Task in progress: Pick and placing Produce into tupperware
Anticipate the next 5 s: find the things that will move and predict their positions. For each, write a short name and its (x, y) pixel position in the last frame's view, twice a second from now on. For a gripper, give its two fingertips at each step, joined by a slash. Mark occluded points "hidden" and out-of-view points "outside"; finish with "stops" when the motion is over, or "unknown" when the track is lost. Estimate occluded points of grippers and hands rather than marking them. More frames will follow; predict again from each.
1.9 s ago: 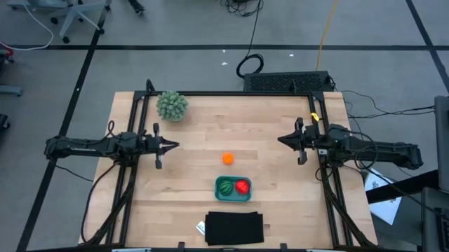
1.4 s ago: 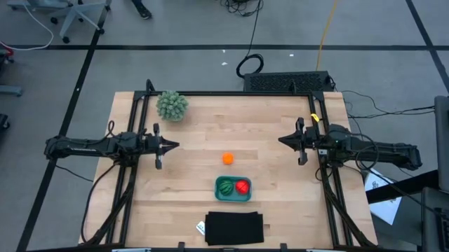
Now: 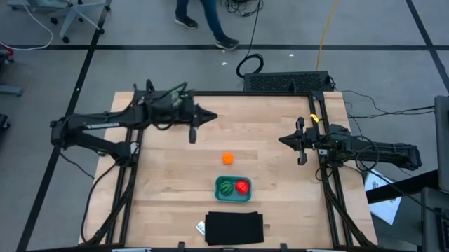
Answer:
robot's left gripper: (216, 115)/(217, 116) (232, 122)/(232, 123) (229, 133)/(228, 134) (233, 133)/(232, 134) (232, 136)/(230, 139) (235, 136)/(225, 149) (238, 139)/(227, 154) (237, 148)/(227, 162) (235, 150)/(226, 164) stops

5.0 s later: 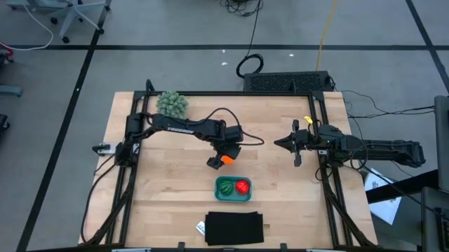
orange toy fruit: (227, 158) (227, 158) (227, 158) (227, 158) (227, 157) (230, 155) (233, 152) (236, 150) (235, 164) (235, 177) (235, 185)
robot's left gripper: (233, 150)/(224, 164) (233, 152)/(224, 165) (233, 151)/(224, 165) (232, 153)/(226, 163) (232, 153)/(226, 162) (236, 147)/(230, 157) (241, 148)/(234, 158) (240, 145)/(234, 155) (240, 152)/(233, 162) (241, 174)/(232, 184) (241, 182)/(232, 192)

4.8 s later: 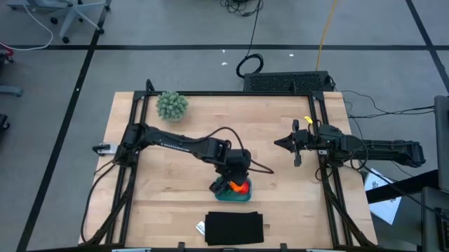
orange toy fruit: (236, 184) (234, 187) (233, 189) (232, 191) hidden hidden hidden hidden hidden (236, 194) (236, 194)
robot's left gripper: (242, 180)/(234, 190) (239, 186)/(231, 196) (238, 186)/(230, 195) (239, 186)/(231, 196) (239, 188)/(231, 198) (239, 190)/(230, 200) (238, 189)/(230, 199) (238, 189)/(230, 199) (239, 187)/(229, 199) (234, 179)/(227, 187) (229, 168)/(229, 168)

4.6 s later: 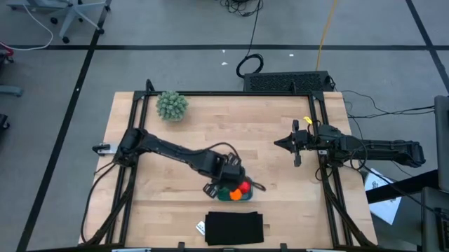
robot's left gripper: (232, 176)/(227, 182) (230, 167)/(230, 167) (230, 152)/(230, 152) (202, 138)/(202, 138) (192, 135)/(192, 135) (185, 135)/(185, 135) (183, 134)/(183, 134) (181, 141)/(181, 141) (179, 145)/(179, 145) stops
robot's right gripper: (274, 143)/(274, 143) (274, 143)/(274, 143) (275, 142)/(275, 142) (275, 144)/(275, 144) (275, 141)/(275, 141) (278, 139)/(278, 139) (283, 139)/(283, 139) stops

